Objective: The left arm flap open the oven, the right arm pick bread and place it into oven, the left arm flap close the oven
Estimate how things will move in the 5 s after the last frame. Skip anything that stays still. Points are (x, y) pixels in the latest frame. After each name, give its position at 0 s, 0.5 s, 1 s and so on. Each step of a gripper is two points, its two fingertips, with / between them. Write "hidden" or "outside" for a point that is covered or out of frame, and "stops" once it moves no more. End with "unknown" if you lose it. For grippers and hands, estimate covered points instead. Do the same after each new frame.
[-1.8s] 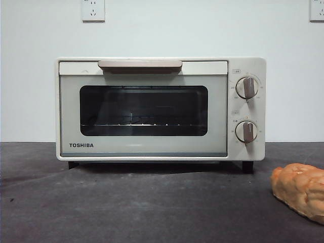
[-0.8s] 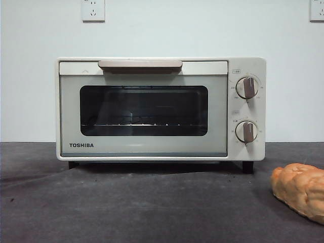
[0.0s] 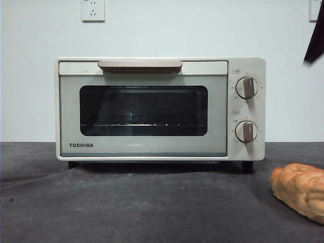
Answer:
golden bread loaf: (303, 192) (303, 192) (303, 192) (303, 141) (306, 62) (308, 29) (309, 30) (309, 30) (308, 30) (307, 29) (298, 33)
oven door with glass window: (144, 108) (144, 108) (144, 108) (144, 108) (144, 108) (144, 108) (144, 108) (142, 109) (140, 109) (134, 170) (134, 177)
left gripper: outside outside outside (21, 12)/(25, 8) (83, 27)/(87, 23) (123, 51)/(127, 47) (131, 61)/(135, 58) (140, 67)/(145, 63) (154, 74)/(158, 70) (131, 104)/(138, 101) (92, 60)/(99, 57)
right gripper: (307, 64)/(323, 66) (283, 170)/(323, 166) (286, 191)/(317, 180) (289, 137)/(315, 134) (294, 59)/(318, 62) (298, 26)/(320, 33) (300, 27)/(321, 33) (300, 27)/(321, 33) (300, 27)/(321, 33) (298, 26)/(319, 33) (283, 29)/(309, 35)

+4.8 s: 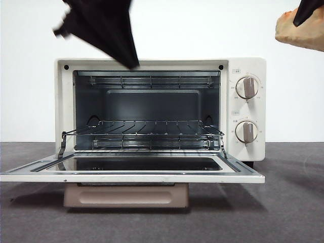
golden bread loaf: (305, 29) (287, 40) (212, 69) (169, 104) (168, 116) (164, 118) stops
left gripper: (131, 69)/(138, 66) (28, 46)/(34, 42) outside outside outside outside outside outside outside (5, 139)/(10, 135) (26, 187)/(32, 182)
right gripper: (295, 26)/(318, 32) (262, 34)/(292, 39) (190, 60)/(222, 61) (155, 95)/(184, 98) (152, 109)/(186, 116) (144, 85)/(189, 102) (167, 44)/(213, 67) (217, 15)/(261, 41) (221, 15)/(264, 41) (227, 19)/(270, 46) (227, 19)/(270, 46)

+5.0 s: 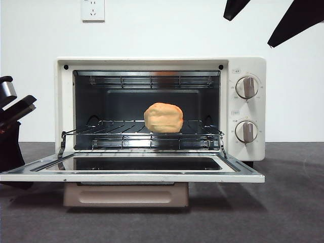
golden bread loaf: (164, 118) (165, 113) (166, 107) (166, 113) stops
oven door with glass window: (134, 177) (137, 150) (142, 109) (144, 108) stops
left gripper: (27, 189)/(32, 184) (39, 163)/(44, 158) (58, 115)/(61, 110) (54, 89)/(57, 84) (29, 42)/(32, 38) outside outside outside outside outside outside
right gripper: (227, 19)/(270, 46) (227, 19)/(270, 46) (227, 19)/(270, 46) (226, 18)/(268, 44) (215, 10)/(258, 37) (212, 7)/(253, 33) (212, 8)/(248, 30) (195, 0)/(235, 22) stops

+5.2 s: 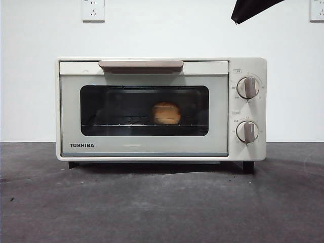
right gripper: (195, 0)/(234, 22) (195, 0)/(234, 22) (195, 0)/(234, 22) (195, 0)/(234, 22) (213, 0)/(252, 8) outside outside outside outside outside outside

